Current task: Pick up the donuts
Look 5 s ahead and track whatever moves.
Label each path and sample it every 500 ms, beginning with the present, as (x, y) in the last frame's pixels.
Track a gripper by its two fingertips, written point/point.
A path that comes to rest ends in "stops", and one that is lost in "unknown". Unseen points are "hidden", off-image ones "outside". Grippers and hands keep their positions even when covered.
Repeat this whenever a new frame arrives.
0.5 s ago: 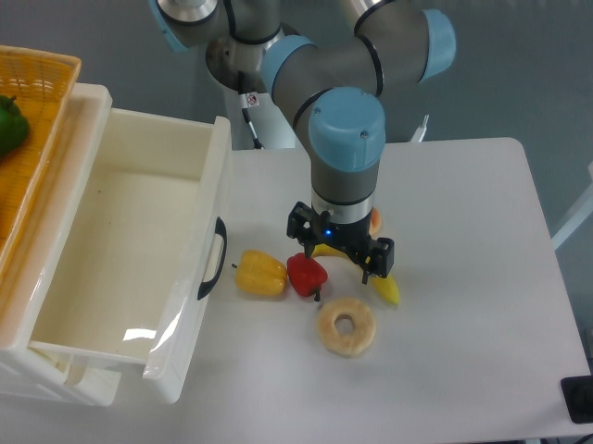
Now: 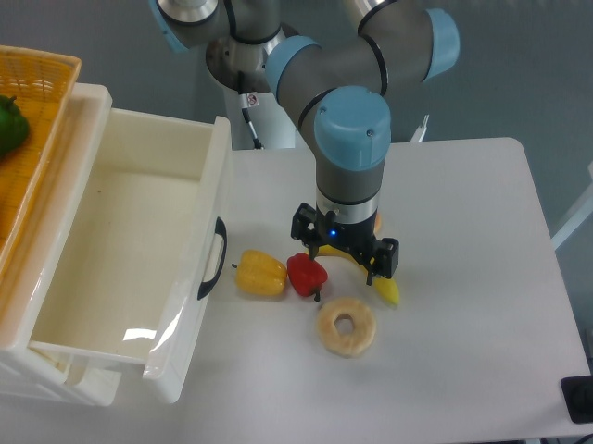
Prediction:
gripper: (371, 278)/(318, 255) (363, 294)/(311, 271) (358, 317)/(309, 295) (366, 328)/(317, 308) (387, 330)/(337, 312) (401, 332)/(352, 315) (397, 335)/(349, 319) (394, 337)/(347, 320) (391, 337)/(345, 320) (379, 336)/(350, 325) (368, 336)/(359, 333)

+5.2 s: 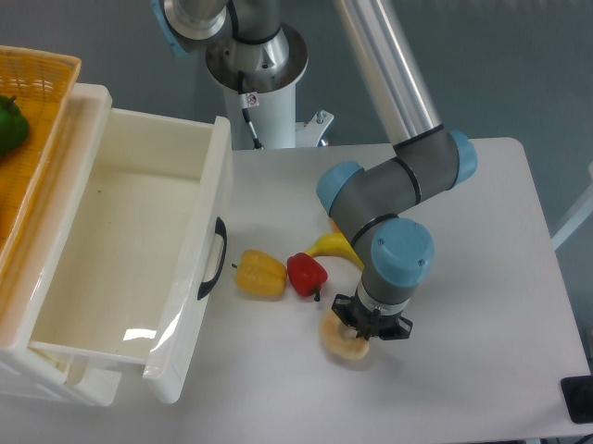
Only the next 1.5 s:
tan ring donut: (346, 332) (331, 309) (317, 287) (306, 269)
gripper: (369, 337)/(360, 334) (367, 327)/(358, 322) (348, 293)/(340, 287) (327, 279)/(319, 271)

